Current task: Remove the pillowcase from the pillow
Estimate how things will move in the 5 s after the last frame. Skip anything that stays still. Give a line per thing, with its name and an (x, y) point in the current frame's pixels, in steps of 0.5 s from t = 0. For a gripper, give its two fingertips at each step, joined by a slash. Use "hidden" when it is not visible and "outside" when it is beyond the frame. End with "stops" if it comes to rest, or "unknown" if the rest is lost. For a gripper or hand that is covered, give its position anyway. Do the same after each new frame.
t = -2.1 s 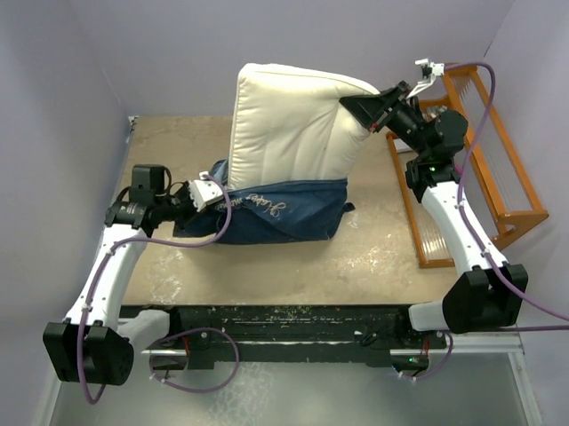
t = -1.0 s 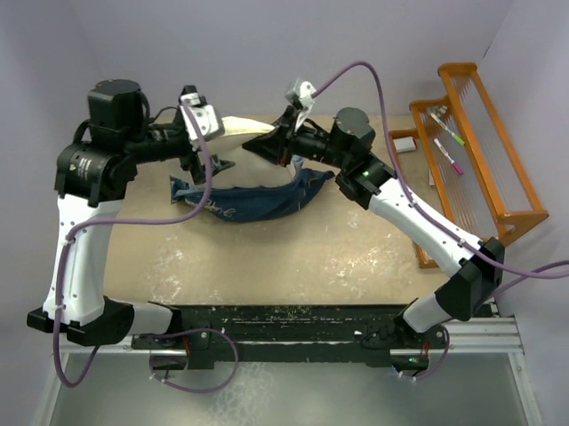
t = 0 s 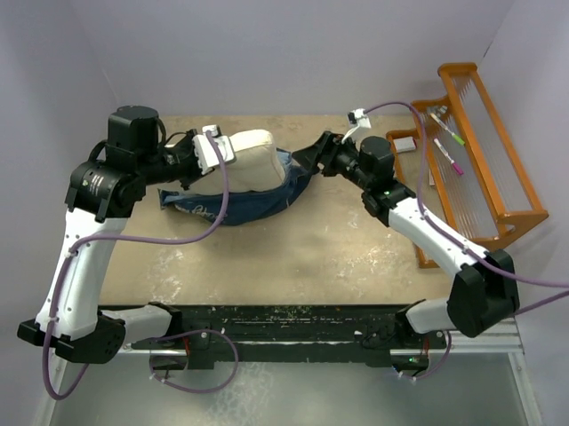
cream pillow: (231, 171) (227, 174) (218, 176) (216, 178) (225, 180) (236, 178) (251, 170) (275, 154) (282, 148) (276, 149) (278, 143)
dark blue pillowcase: (239, 198) (234, 201) (231, 217) (232, 228) (239, 231) (243, 232) (245, 230) (258, 224) (269, 225) (271, 228) (276, 221)
robot's left gripper: (221, 161)/(221, 161) (219, 163)/(219, 163) (213, 157)/(213, 157) (203, 149)/(203, 150) (218, 151)/(218, 151) (227, 158)/(227, 159) (218, 138)/(233, 178) (185, 152)/(208, 186) (201, 181)/(216, 216) (212, 197)/(225, 225) (223, 212)/(224, 212)
robot's right gripper: (293, 154)/(312, 154) (271, 163)/(285, 164) (281, 171)/(281, 171) (289, 195)/(289, 195) (288, 129)/(314, 112) (246, 177)/(250, 139) (275, 134)/(276, 133) (308, 126)/(308, 124) (316, 121)/(317, 120) (312, 121)/(313, 120) (314, 115)/(314, 113)

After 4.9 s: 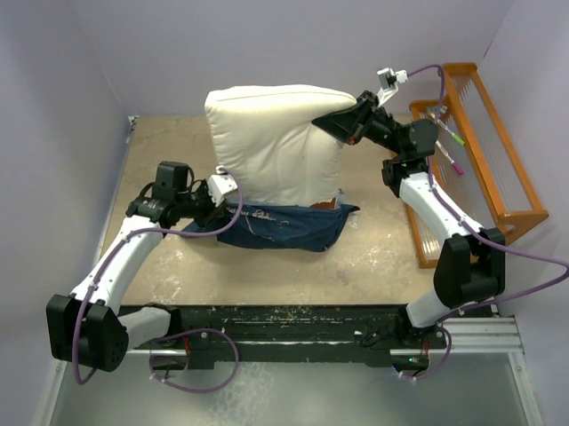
cream pillow: (276, 148) (286, 109) (308, 92) (361, 61) (358, 86) (347, 107) (309, 154) (288, 184) stops
dark blue pillowcase: (276, 225) (272, 202) (274, 193) (268, 210) (192, 186) (173, 183) (173, 182) (169, 175) (160, 165) stops
robot's left gripper: (223, 211)/(225, 214) (214, 201)/(214, 201) (209, 196)/(209, 196) (202, 207)/(202, 207) (133, 127)/(141, 129) (149, 139)/(179, 155) (140, 144)/(172, 160) (141, 152)/(173, 167) (164, 195)/(193, 203) (176, 219)/(204, 229) (178, 223)/(205, 233)
robot's right gripper: (313, 118)/(314, 117) (335, 74)/(336, 73) (379, 42)/(379, 42) (456, 18)/(455, 18) (420, 35)/(421, 34) (366, 55)/(369, 54) (251, 177)/(252, 174) (250, 221)/(273, 198) (331, 196)/(365, 197) (394, 216)/(425, 234) (403, 231)/(431, 248)

